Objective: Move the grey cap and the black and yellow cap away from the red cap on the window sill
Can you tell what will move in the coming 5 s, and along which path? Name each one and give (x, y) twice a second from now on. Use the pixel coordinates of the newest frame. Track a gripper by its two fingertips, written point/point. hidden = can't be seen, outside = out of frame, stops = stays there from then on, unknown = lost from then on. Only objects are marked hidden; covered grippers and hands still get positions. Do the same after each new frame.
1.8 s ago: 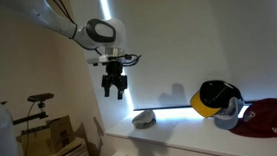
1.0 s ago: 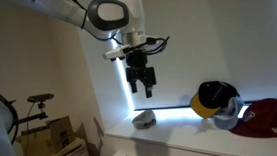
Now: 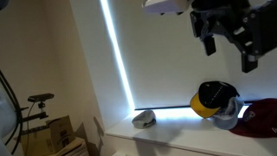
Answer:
gripper: (254, 69)/(215, 55) (273, 84)/(222, 75) (267, 130)/(224, 118) outside/(270, 145) outside outside (269, 120)/(247, 122) (267, 120)/(246, 121) (267, 107)/(245, 108) (264, 105)/(243, 108) (254, 100)/(235, 108)

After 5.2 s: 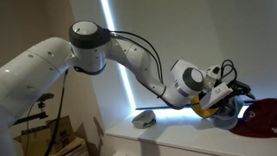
black and yellow cap: (215, 98) (215, 98) (215, 98) (215, 98) (204, 99) (193, 99) (181, 101) (169, 102) (161, 108) (152, 118) (151, 119)
blue-grey cap: (227, 114) (227, 114) (227, 114) (226, 114) (214, 111) (200, 109) (189, 108) (179, 108) (175, 114) (169, 123) (167, 127)
small light grey cap: (144, 120) (144, 120) (144, 120) (144, 120) (144, 120) (144, 120) (144, 120) (144, 120) (138, 123) (134, 124) (133, 124)
gripper: (252, 97)/(234, 108) (241, 101)/(223, 110) (238, 105)/(220, 113) (236, 104)/(219, 111) (224, 106)/(209, 110) (205, 108)/(199, 109) (196, 108)/(195, 108) (181, 106)/(180, 106) (182, 111)/(181, 112) (176, 121)/(175, 121) (175, 127)/(172, 127)

